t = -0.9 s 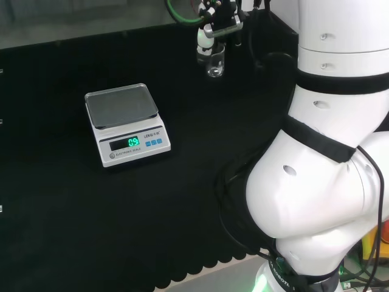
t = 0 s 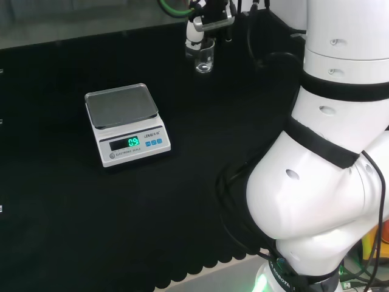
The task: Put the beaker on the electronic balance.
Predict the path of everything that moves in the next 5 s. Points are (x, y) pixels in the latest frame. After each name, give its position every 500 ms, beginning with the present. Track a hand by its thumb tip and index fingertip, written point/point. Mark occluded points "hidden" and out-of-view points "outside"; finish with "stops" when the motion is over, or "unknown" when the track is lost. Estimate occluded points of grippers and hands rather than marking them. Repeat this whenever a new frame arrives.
clear glass beaker: (204, 56) (183, 54) (157, 56) (132, 65) (115, 83) (112, 93) (117, 95) (120, 94) (122, 91) stops
white robot hand: (191, 56)/(209, 46) (171, 53)/(188, 43) (145, 54)/(163, 44) (120, 63)/(137, 54) (104, 81)/(120, 71) (101, 91)/(118, 80) (107, 95)/(123, 83) (110, 95)/(126, 83) (111, 92)/(127, 80) (114, 96)/(130, 82) (111, 95)/(128, 82)

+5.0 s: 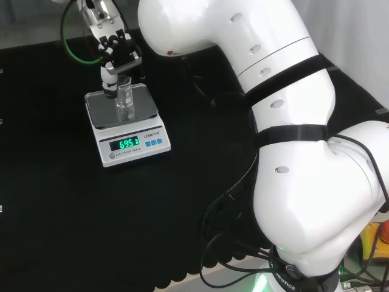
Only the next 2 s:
white robot hand: (111, 95)/(128, 82) (106, 94)/(127, 81) (104, 94)/(128, 80) (93, 95)/(128, 76) (91, 77)/(130, 63)

